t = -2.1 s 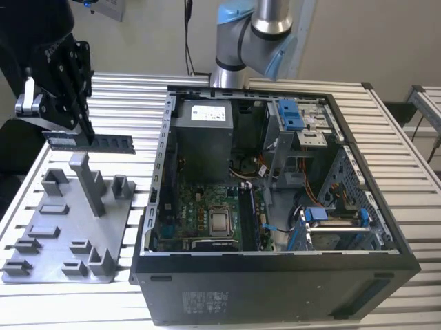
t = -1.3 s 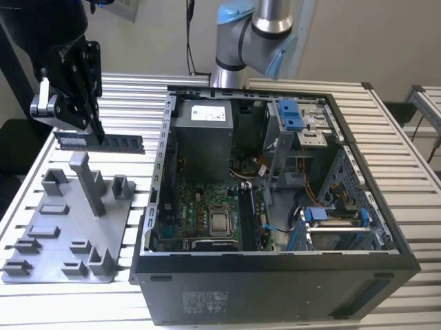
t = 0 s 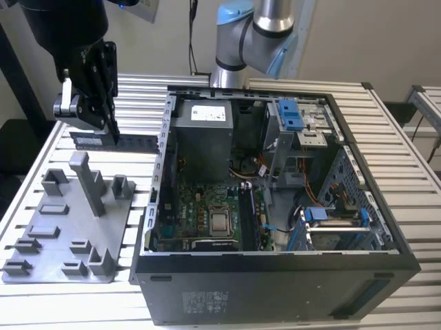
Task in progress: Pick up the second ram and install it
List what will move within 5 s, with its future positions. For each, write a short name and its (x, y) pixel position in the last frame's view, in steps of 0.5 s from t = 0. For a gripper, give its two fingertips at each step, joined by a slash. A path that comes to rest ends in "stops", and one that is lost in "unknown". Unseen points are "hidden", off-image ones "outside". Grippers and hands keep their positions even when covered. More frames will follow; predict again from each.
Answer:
RAM stick with white label: (115, 142) (120, 142) (126, 142) (133, 142) (139, 142) (146, 142) (152, 142) (159, 142) (165, 142) (171, 142) (177, 142)
black two-finger gripper: (109, 145)/(112, 141) (115, 145)/(118, 141) (121, 145)/(123, 141) (127, 145)/(130, 141) (134, 144)/(136, 141) (141, 144)/(143, 140) (148, 144)/(150, 140) (154, 144)/(156, 140) (161, 144)/(162, 140) (167, 144)/(168, 140) (173, 144)/(174, 140)

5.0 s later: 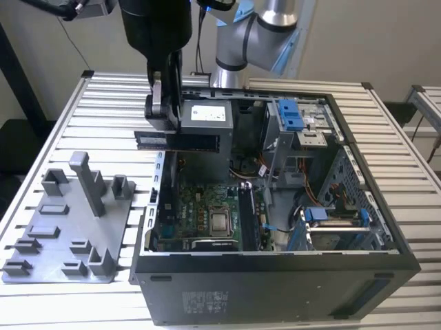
RAM stick with white label: (177, 142) (183, 142) (188, 142) (193, 142) (198, 142) (203, 142) (208, 142) (213, 142) (218, 142) (222, 142) (227, 142)
black two-finger gripper: (173, 144)/(174, 140) (179, 144)/(180, 140) (184, 144)/(186, 140) (190, 144)/(191, 140) (195, 144)/(196, 140) (201, 144)/(201, 140) (206, 144)/(206, 140) (211, 144)/(211, 140) (215, 144)/(215, 140) (220, 144)/(220, 140) (224, 144)/(224, 140)

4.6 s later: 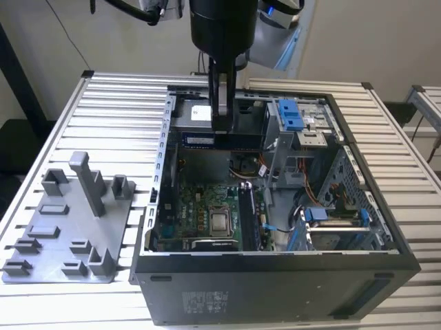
RAM stick with white label: (223, 142) (228, 142) (232, 142) (236, 142) (240, 142) (247, 141) (256, 141) (265, 141) (271, 140) (272, 138) (274, 137)
black two-finger gripper: (220, 144)/(220, 140) (225, 144)/(225, 140) (230, 144)/(230, 140) (234, 144)/(234, 140) (238, 144)/(238, 140) (245, 143)/(244, 140) (254, 143)/(253, 140) (263, 143)/(262, 139) (269, 142)/(268, 138) (271, 140)/(270, 137) (273, 139)/(271, 136)

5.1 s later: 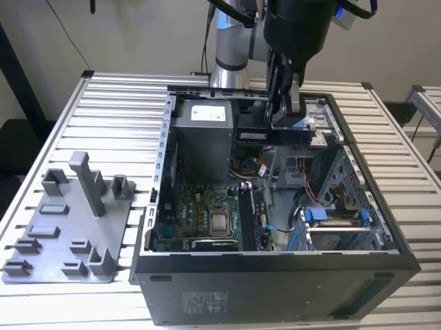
RAM stick with white label: (274, 137) (271, 126) (268, 119) (265, 113) stops
black two-finger gripper: (273, 139)/(271, 135) (269, 129)/(269, 125) (266, 121)/(266, 118) (263, 115)/(263, 112) stops

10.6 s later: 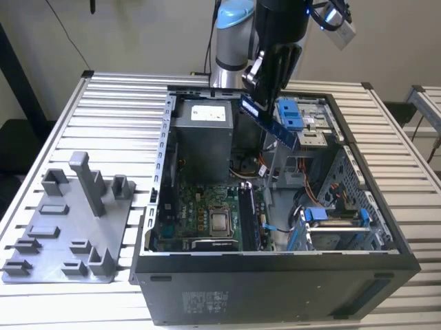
RAM stick with white label: (267, 121) (267, 122) (267, 123) (267, 124) (267, 125) (267, 126) (267, 126) (267, 127) stops

